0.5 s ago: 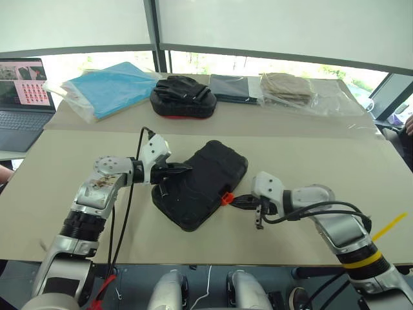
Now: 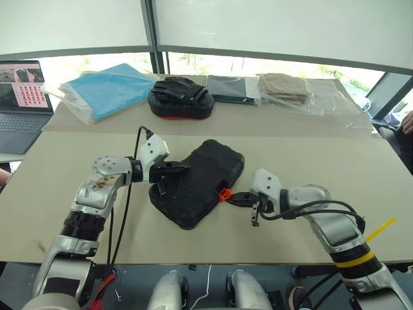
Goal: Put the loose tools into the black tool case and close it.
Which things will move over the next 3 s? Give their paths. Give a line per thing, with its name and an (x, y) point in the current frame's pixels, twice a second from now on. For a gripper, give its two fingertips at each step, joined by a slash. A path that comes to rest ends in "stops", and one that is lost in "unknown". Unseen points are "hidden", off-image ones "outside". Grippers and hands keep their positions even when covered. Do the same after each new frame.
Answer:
orange case latch: (225, 195) (223, 195) (223, 196) (220, 195) (218, 195) stops
left gripper: (190, 165)/(190, 167) (193, 169)/(194, 171) (194, 171)/(195, 173) (195, 172)/(195, 174) (186, 172)/(188, 176) (165, 173)/(169, 181) (131, 178)/(141, 196)
right gripper: (226, 198)/(226, 201) (224, 196)/(224, 198) (229, 200)/(229, 202) (223, 201)/(223, 203) (225, 197)/(223, 201) (241, 190)/(236, 201) (259, 183)/(252, 206)

